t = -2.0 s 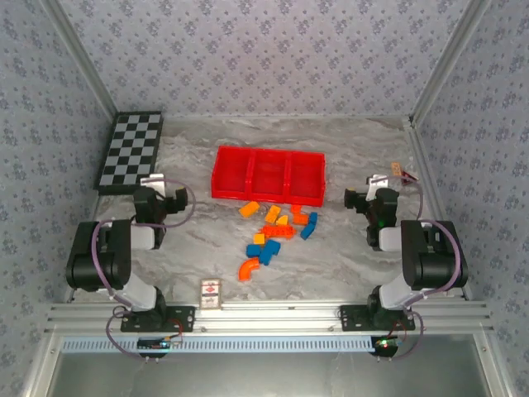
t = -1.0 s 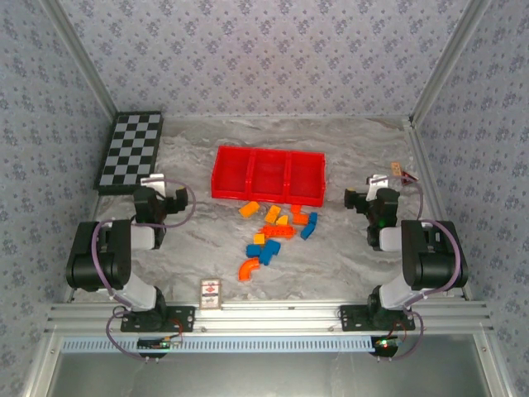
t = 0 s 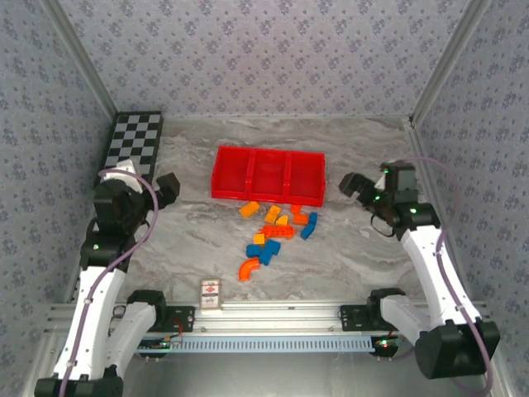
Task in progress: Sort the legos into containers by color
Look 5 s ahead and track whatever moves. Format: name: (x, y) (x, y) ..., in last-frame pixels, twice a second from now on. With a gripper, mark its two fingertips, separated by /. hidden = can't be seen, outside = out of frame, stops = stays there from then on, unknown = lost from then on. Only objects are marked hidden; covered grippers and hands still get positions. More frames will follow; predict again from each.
blue rectangular brick: (307, 232) (307, 232) (307, 232) (307, 232) (307, 233) (309, 235) (309, 233) (303, 184) stops
robot's left gripper: (141, 185)/(170, 176) (177, 235)/(204, 228) (183, 236)/(211, 233) (178, 234)/(206, 230) (177, 234)/(206, 231) (177, 234)/(206, 232) (176, 235)/(206, 232) (177, 240)/(207, 238) (172, 240)/(200, 237) stops
robot's right gripper: (345, 184)/(368, 200) (309, 227)/(334, 237) (300, 225)/(319, 231) (302, 228)/(317, 232) (306, 229)/(316, 232) (306, 231)/(314, 233) (308, 232)/(313, 233) (303, 182)/(307, 182) (296, 176)/(300, 177) (296, 177)/(306, 178) (309, 188)/(321, 190)

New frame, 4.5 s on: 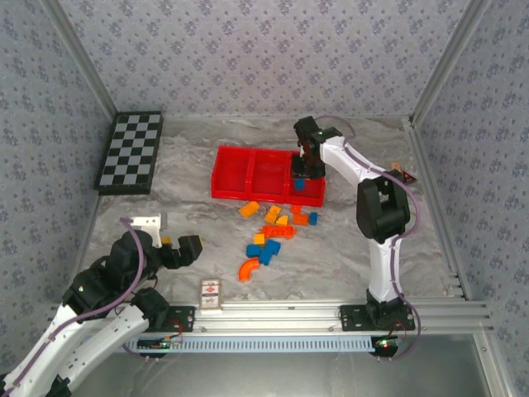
small blue brick: (312, 218) (312, 218) (312, 218) (312, 218) (315, 218) (311, 200) (305, 176) (308, 192) hidden hidden hidden
robot's right gripper: (296, 177)/(306, 178) (309, 188)/(321, 190) (313, 208)/(324, 211) (309, 212)/(320, 215) (312, 212)/(318, 214) (305, 171)/(310, 171) (303, 170)/(307, 171) (301, 174)/(315, 174) (305, 194)/(327, 198) (296, 211)/(316, 214) (293, 213)/(312, 216)

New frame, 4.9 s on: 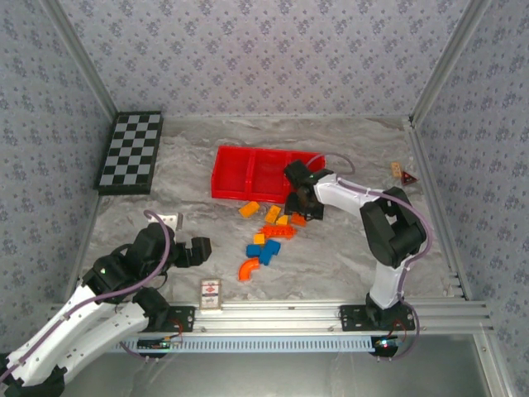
orange rectangular brick: (298, 219) (299, 220) (300, 220) (299, 214) (283, 180) (267, 179) (264, 188) stops
robot's right gripper: (293, 212)/(312, 215) (292, 214)/(310, 217) (294, 216)/(309, 218) (296, 215)/(309, 216) (276, 168)/(288, 168) (262, 177)/(273, 176) (261, 178)/(278, 176) (272, 190)/(292, 187) (281, 216)/(300, 207) (292, 221)/(312, 223) (294, 203)/(313, 207)

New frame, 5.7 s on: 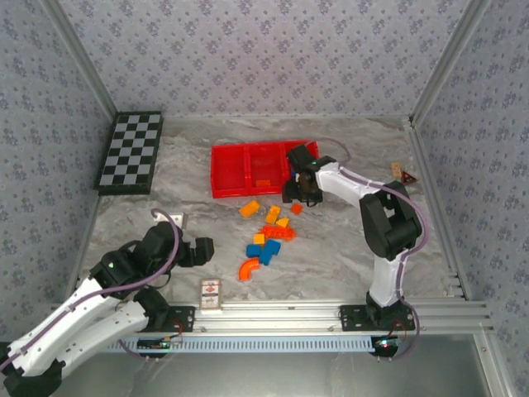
small orange square brick: (296, 209) (296, 209) (296, 209) (296, 209) (293, 212) hidden hidden hidden hidden (274, 170) hidden
robot's left gripper: (178, 244)/(208, 243) (178, 244)/(208, 243) (178, 244)/(208, 243) (178, 244)/(208, 243) (178, 244)/(208, 243) (180, 245)/(210, 245) (182, 246)/(212, 247) (183, 246)/(213, 248) (195, 240)/(225, 246) (235, 215)/(259, 230) (239, 204)/(259, 217)
robot's right gripper: (289, 199)/(309, 199) (289, 208)/(308, 213) (292, 202)/(307, 209) (295, 205)/(306, 209) (294, 207)/(301, 209) (268, 170)/(275, 170) (261, 167)/(270, 166) (257, 169)/(274, 167) (292, 176)/(323, 175) (357, 192)/(388, 200) (362, 192)/(392, 203)

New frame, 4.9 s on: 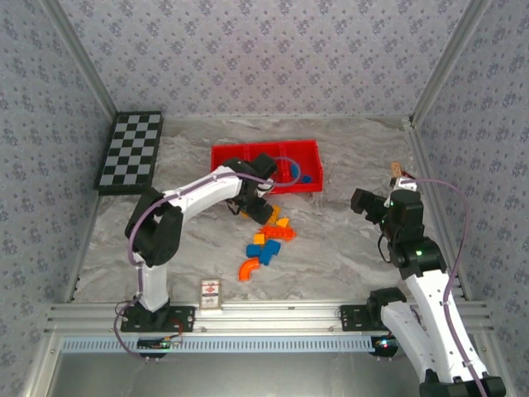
yellow rectangular brick: (249, 208) (249, 208) hidden hidden hidden hidden (226, 168) hidden (231, 167) stops
robot's left gripper: (239, 204)/(260, 218) (237, 203)/(255, 215) (239, 207)/(254, 217) (241, 208)/(248, 212) (235, 199)/(241, 202) (214, 163)/(221, 164) (221, 164)/(228, 165) (210, 168)/(233, 168) (223, 196)/(250, 199) (238, 233)/(263, 239) (246, 233)/(268, 239)
robot's right gripper: (361, 192)/(391, 203) (363, 192)/(393, 203) (364, 192)/(394, 203) (365, 192)/(394, 204) (366, 196)/(395, 209) (367, 207)/(396, 220) (366, 212)/(395, 224) stops

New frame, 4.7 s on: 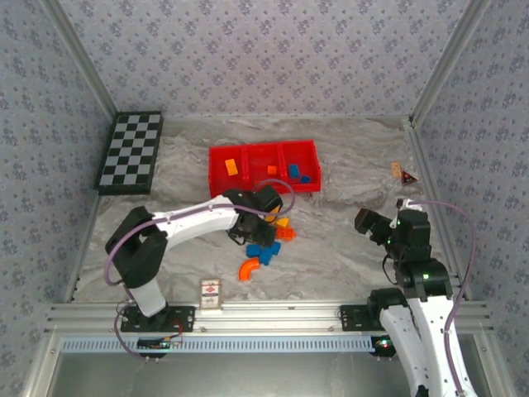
small yellow square brick: hidden (259, 239) (254, 239) (246, 240) (242, 240) (238, 237) (233, 235) hidden hidden (231, 184) hidden
robot's left gripper: (242, 234)/(265, 240) (245, 232)/(267, 238) (245, 233)/(264, 237) (232, 234)/(251, 237) (228, 235)/(250, 237) (232, 242)/(248, 244) (227, 235)/(239, 235) (217, 166)/(229, 165) (220, 165)/(234, 165) (211, 173)/(234, 172) (242, 184)/(267, 189)

